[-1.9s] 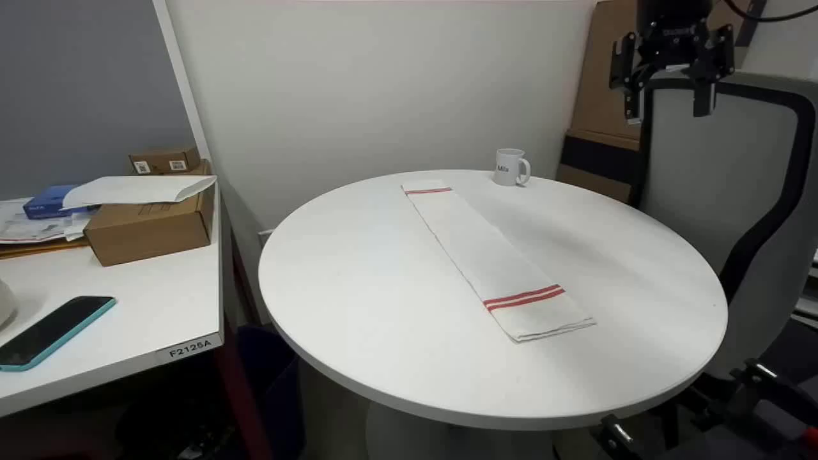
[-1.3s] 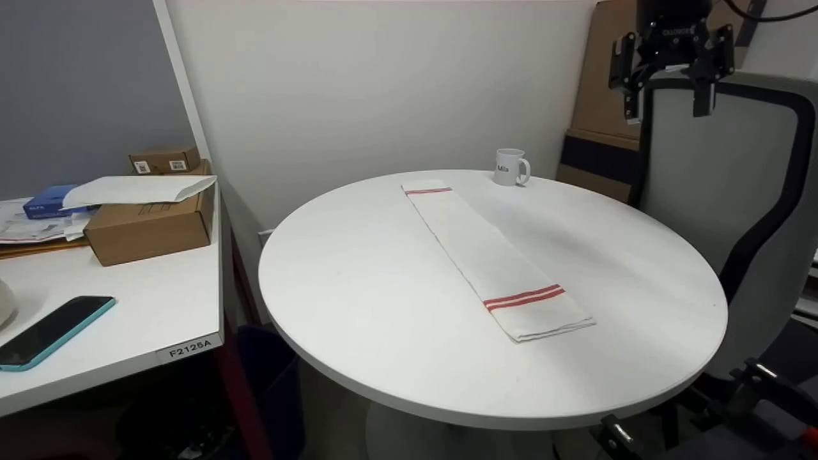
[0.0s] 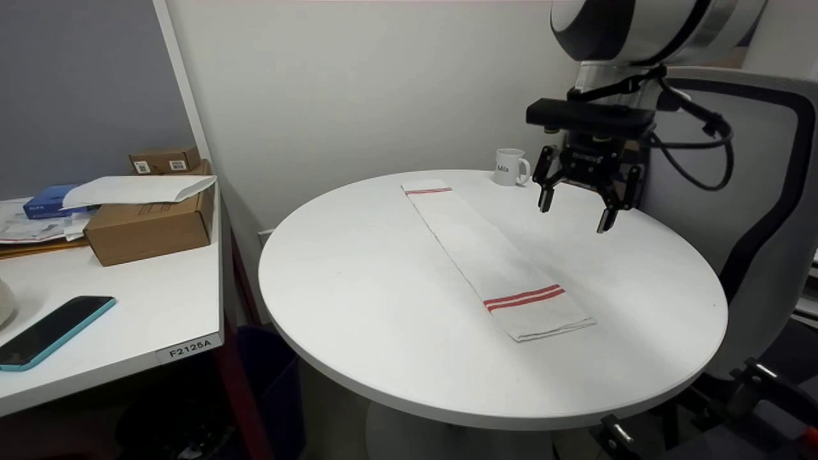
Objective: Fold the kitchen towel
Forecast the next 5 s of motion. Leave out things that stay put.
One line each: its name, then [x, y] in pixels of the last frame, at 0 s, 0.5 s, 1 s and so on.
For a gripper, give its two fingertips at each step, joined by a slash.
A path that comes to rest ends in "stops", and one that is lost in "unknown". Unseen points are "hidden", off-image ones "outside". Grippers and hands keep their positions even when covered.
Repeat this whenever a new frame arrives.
white towel with red stripes: [486, 256] [486, 256] [486, 256] [485, 255] [485, 255] [483, 252] [480, 248] [486, 226] [495, 197] [516, 164] [538, 130]
gripper: [599, 230]/[546, 212] [596, 252]/[551, 226] [599, 286]/[550, 259] [583, 323]/[533, 293] [561, 333]/[523, 302] [540, 319]/[528, 308] [529, 311]/[528, 311] [515, 233]/[515, 233] [523, 162]/[523, 162] [526, 85]/[526, 85] outside

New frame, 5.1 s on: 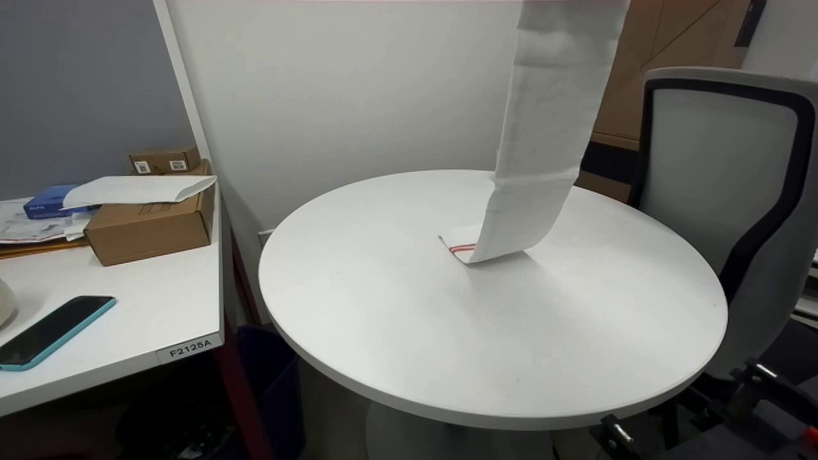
white towel with red stripes: [544, 121] [572, 156] [566, 198] [536, 184] [513, 172] [501, 176] [486, 188] [473, 200] [470, 215] [477, 227] [483, 227]
gripper: outside [611, 6]/[611, 6] [572, 84]/[572, 84] [531, 74]/[531, 74] [495, 61]/[495, 61] [484, 72]/[484, 72] [466, 108]/[466, 108] [438, 112]/[438, 112] [455, 138]/[455, 138] [476, 168]/[476, 168] [489, 168]/[489, 168]

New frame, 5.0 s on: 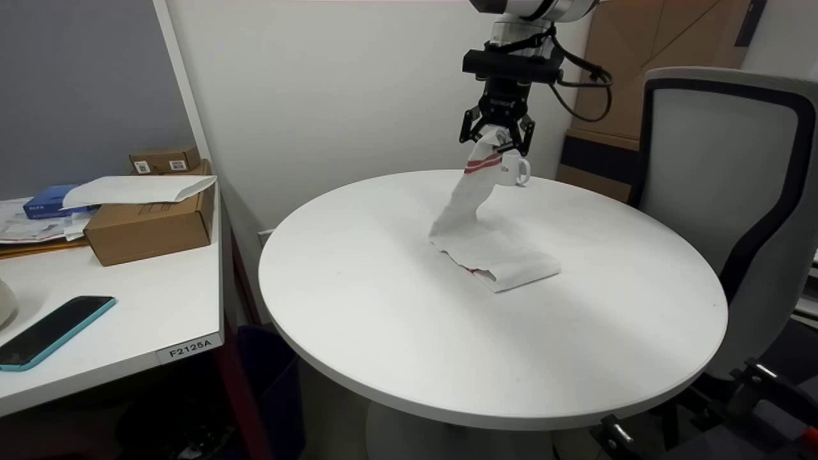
white towel with red stripes: [483, 227] [493, 224] [501, 223] [508, 225] [518, 230] [527, 240] [530, 245] [530, 249] [523, 248] [516, 247] [511, 250]
gripper: [489, 168]/[489, 168] [513, 163]/[513, 163] [537, 165]/[537, 165] [550, 180]/[550, 180] [562, 193]/[562, 193] [578, 209]/[578, 209] [586, 220]/[586, 220] [569, 234]/[569, 234] [538, 226]/[538, 226] [523, 230]/[523, 230] [508, 239]/[508, 239]

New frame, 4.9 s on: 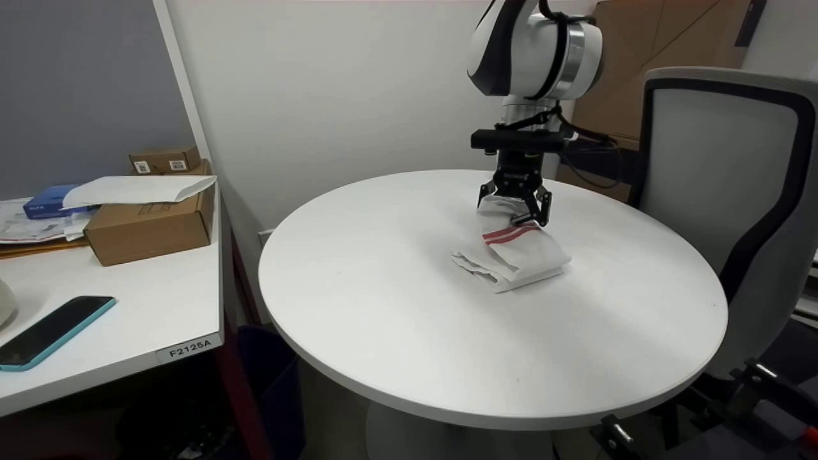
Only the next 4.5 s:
gripper: [510, 239]/[510, 239] [500, 241]/[500, 241] [498, 248]/[498, 248] [496, 253]/[495, 253] [507, 254]/[484, 250] [509, 243]/[468, 235] [509, 222]/[465, 214] [548, 194]/[497, 193] [600, 178]/[546, 182] [651, 158]/[599, 162]

